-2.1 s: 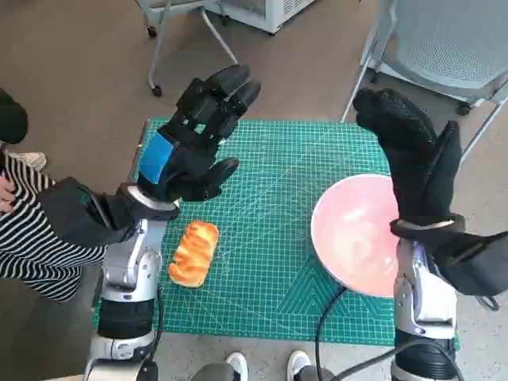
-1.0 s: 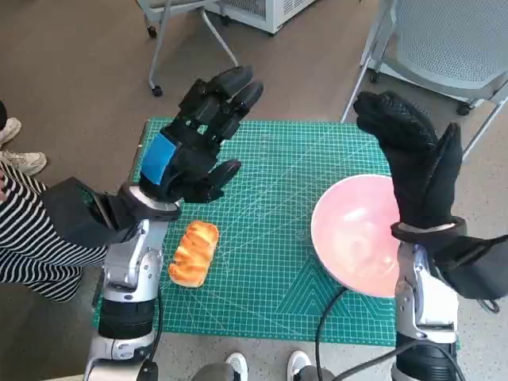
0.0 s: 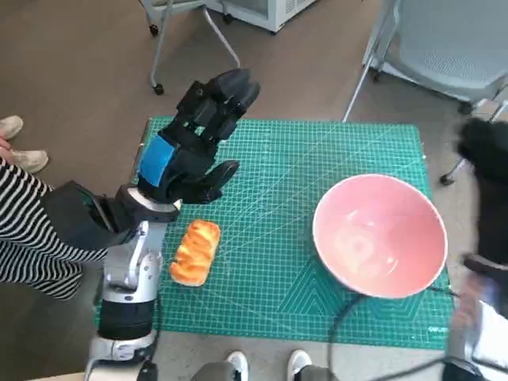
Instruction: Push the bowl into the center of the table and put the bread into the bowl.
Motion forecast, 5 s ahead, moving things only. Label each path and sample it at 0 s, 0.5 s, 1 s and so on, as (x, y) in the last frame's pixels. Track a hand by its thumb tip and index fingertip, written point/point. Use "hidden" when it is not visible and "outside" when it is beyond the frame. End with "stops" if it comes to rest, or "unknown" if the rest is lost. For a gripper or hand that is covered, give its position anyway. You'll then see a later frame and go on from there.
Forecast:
pink bowl: (377, 236) (377, 236) (377, 236) (367, 233) (342, 225) (319, 218) (297, 210) (284, 202) stops
left robot hand: (236, 165)/(256, 87) (235, 164)/(255, 89) (234, 164)/(254, 90) (231, 167)/(253, 92) (224, 166)/(245, 89) (217, 168)/(235, 91) (214, 169)/(226, 94) (209, 173)/(220, 98) (206, 174)/(216, 98) (217, 171)/(226, 93) (233, 162)/(251, 77)
right robot hand: (506, 161)/(466, 127) (506, 189)/(478, 159) (506, 217)/(490, 192) (487, 219)/(443, 198) (443, 199)/(404, 181) (421, 177)/(382, 160) (405, 156)/(365, 141) (391, 136)/(351, 125) (409, 125)/(366, 111) (427, 113)/(354, 90) (436, 118)/(353, 90)

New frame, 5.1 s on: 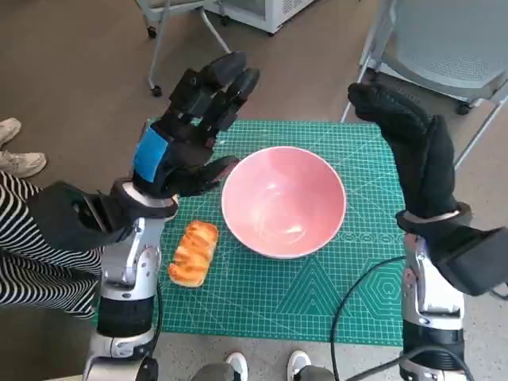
left robot hand: (236, 160)/(256, 74) (231, 164)/(256, 72) (195, 183)/(228, 95) (155, 208)/(201, 148) (142, 229)/(200, 204) (140, 246)/(204, 232) (153, 261)/(214, 250) (167, 269)/(225, 259) (177, 269)/(230, 264) (182, 263)/(227, 264) (176, 259)/(221, 259)
right robot hand: (438, 119)/(353, 90) (441, 121)/(356, 91) (439, 122)/(356, 93) (437, 124)/(355, 94) (439, 124)/(355, 94) (443, 125)/(358, 96) (446, 128)/(361, 100) (450, 133)/(365, 104) (454, 140)/(371, 110) (459, 144)/(375, 112) (460, 146)/(377, 113)

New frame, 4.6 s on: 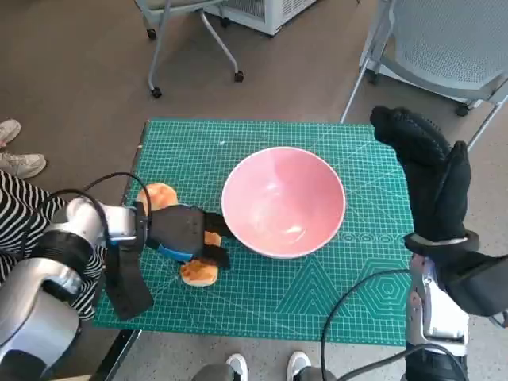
long ridged bread: (202, 253) (194, 248) (186, 244) (179, 244) (204, 217) (268, 189) (283, 194) (291, 199) (290, 196) (280, 204) (274, 209)
left robot hand: (183, 261)/(226, 264) (174, 259)/(219, 258) (165, 256)/(213, 251) (157, 257)/(206, 256) (178, 229)/(230, 223) (245, 206)/(302, 199) (261, 211)/(316, 202) (272, 218)/(324, 205) (263, 210)/(335, 184) (207, 184)/(275, 141) (164, 174)/(224, 119)
right robot hand: (460, 145)/(376, 113) (460, 146)/(377, 113) (460, 146)/(377, 113) (460, 145)/(378, 112) (464, 144)/(379, 110) (464, 145)/(379, 112) (470, 150)/(384, 115) (476, 153)/(388, 117) (478, 153)/(389, 117) (474, 153)/(387, 117) (470, 151)/(384, 117)

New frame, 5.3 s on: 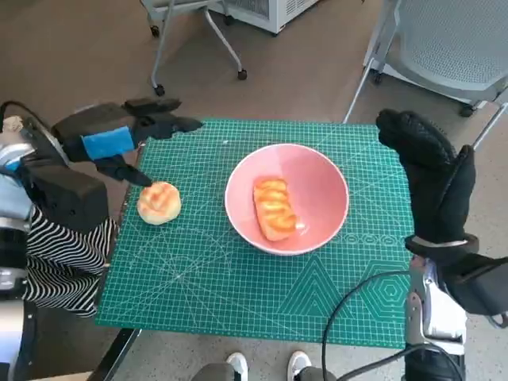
round bread bun: (158, 203) (158, 203) (158, 203) (158, 203) (157, 201) (158, 170) (188, 138) (253, 160) (305, 182) (307, 202) (305, 200)
left robot hand: (148, 183)/(199, 125) (143, 203)/(190, 146) (148, 217)/(195, 165) (152, 232)/(193, 188) (152, 222)/(188, 194) (154, 192)/(188, 170) (185, 164)/(221, 140) (243, 185)/(286, 170) (290, 204)/(337, 198) (292, 221)/(334, 217) (267, 187)/(309, 151)
right robot hand: (468, 148)/(382, 116) (465, 147)/(379, 115) (465, 148)/(379, 116) (468, 147)/(382, 116) (469, 149)/(382, 118) (474, 153)/(385, 120) (477, 153)/(387, 120) (473, 153)/(384, 121) (471, 154)/(382, 123) (474, 160)/(386, 128) (481, 150)/(388, 116)

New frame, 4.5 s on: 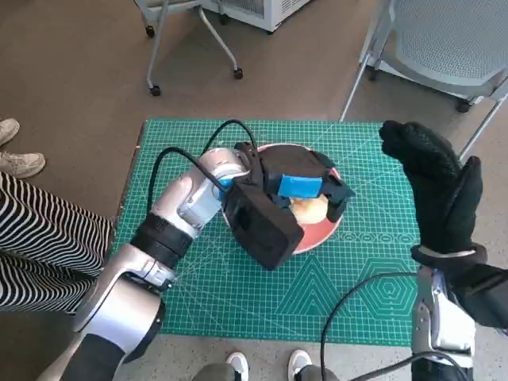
left robot hand: (292, 221)/(334, 217) (267, 187)/(309, 151) (242, 153)/(283, 85) (219, 131)/(258, 39) (205, 152)/(241, 69) (212, 158)/(245, 72) (218, 164)/(249, 79) (223, 167)/(254, 80) (227, 169)/(258, 81) stops
right robot hand: (474, 160)/(386, 128) (481, 150)/(388, 116) (487, 139)/(390, 104) (491, 128)/(389, 91) (478, 118)/(379, 80) (459, 126)/(373, 90) (455, 130)/(373, 94) stops

